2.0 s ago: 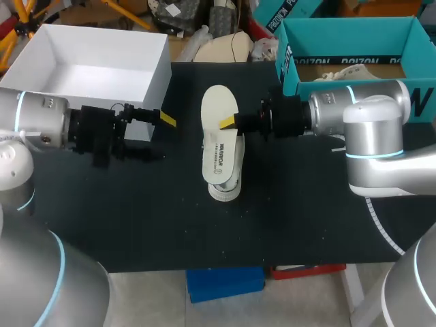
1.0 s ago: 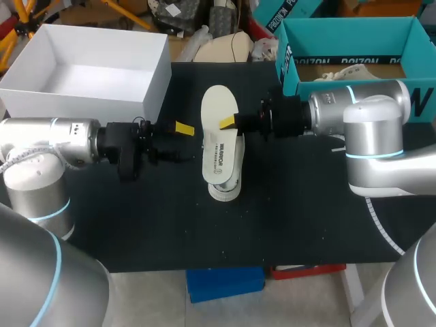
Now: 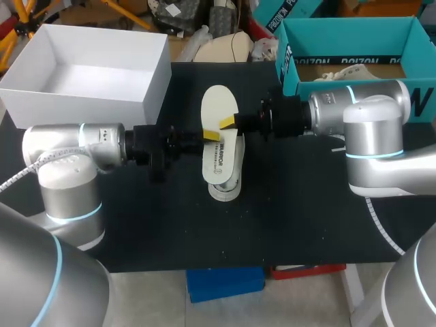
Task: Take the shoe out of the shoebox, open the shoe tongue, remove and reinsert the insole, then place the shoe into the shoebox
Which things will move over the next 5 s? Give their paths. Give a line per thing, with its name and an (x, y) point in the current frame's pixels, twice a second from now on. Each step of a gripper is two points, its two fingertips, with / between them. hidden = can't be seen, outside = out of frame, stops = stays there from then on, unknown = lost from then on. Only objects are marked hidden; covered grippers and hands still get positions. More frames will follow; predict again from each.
white insole: (219, 134) (219, 137) (212, 146) (204, 155) (205, 179) (208, 183) (210, 186) (214, 186) (219, 182) (223, 175) (224, 167)
robot's left gripper: (219, 139)/(219, 146) (219, 144)/(218, 145) (210, 156)/(210, 158) (204, 160)/(203, 162) (204, 183)/(203, 184) (207, 187)/(206, 189) (206, 191)/(205, 192) (213, 191)/(211, 192) (219, 186)/(218, 187) (222, 180)/(221, 182) (225, 170)/(224, 171)
robot's right gripper: (218, 127)/(219, 128) (220, 121)/(221, 128) (233, 114)/(241, 134) (239, 116)/(250, 136) (246, 126)/(258, 143) (265, 140)/(280, 156) (278, 147)/(294, 163) stops

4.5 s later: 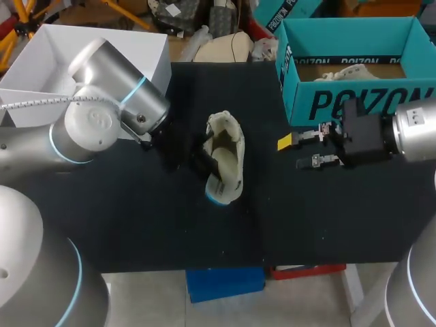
white insole: (223, 175) (224, 167) (224, 165) (224, 166) (225, 161) (227, 155) stops
robot's left gripper: (222, 180)/(221, 182) (225, 170)/(224, 171) (232, 161)/(218, 174) (228, 172)/(214, 184) (219, 178)/(217, 179) (223, 168)/(221, 169) (223, 172)/(221, 173) (225, 177)/(224, 178) (240, 158)/(219, 166) (235, 152)/(220, 157) (218, 172)/(218, 173)

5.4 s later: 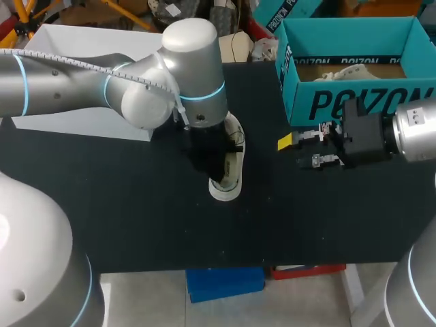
robot's left gripper: (219, 182)/(219, 182) (237, 169)/(237, 169) (225, 107)/(225, 107) (221, 98)/(221, 98) (221, 120)/(221, 120) (220, 143)/(220, 143) (219, 126)/(212, 133) (186, 108)/(173, 135) (161, 112)/(152, 143) stops

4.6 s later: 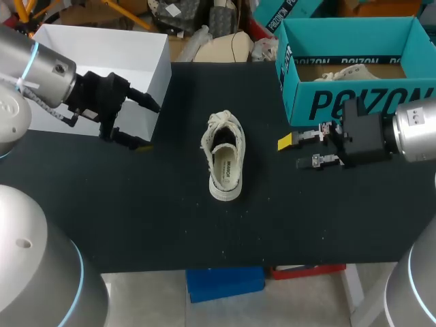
white insole: (225, 156) (225, 156) (225, 156) (225, 156) (225, 156) (225, 156) (225, 156) (227, 151) (239, 126) (251, 101) (258, 86)
white and black sneaker: (224, 155) (224, 155) (224, 155) (224, 155) (224, 155) (224, 155) (224, 155) (227, 149) (238, 123) (250, 97) (259, 72)
robot's right gripper: (279, 147)/(295, 164) (279, 147)/(295, 164) (281, 145)/(299, 161) (261, 130)/(290, 142) (251, 122)/(283, 129) (232, 128)/(265, 127) (232, 144)/(255, 142) (235, 157)/(249, 156) (237, 160)/(239, 160) (257, 128)/(258, 127) (272, 58)/(273, 57)

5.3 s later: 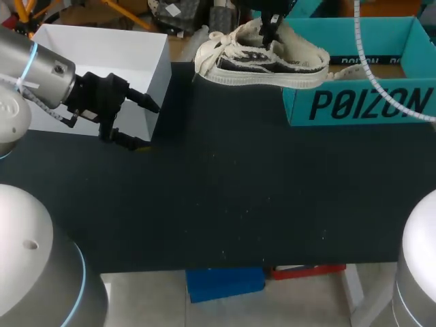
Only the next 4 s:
white and black sneaker: (262, 57) (306, 48) (352, 19) (352, 27) (351, 36) (350, 44) (348, 51) (346, 58) (344, 64)
robot's right gripper: (270, 52)/(271, 51) (306, 39)/(306, 37) (353, 6)/(353, 5) (359, 5)/(359, 4) (357, 20)/(357, 19) (351, 39)/(351, 38) (349, 51)/(349, 50) (347, 60)/(347, 56) (355, 55)/(355, 39)

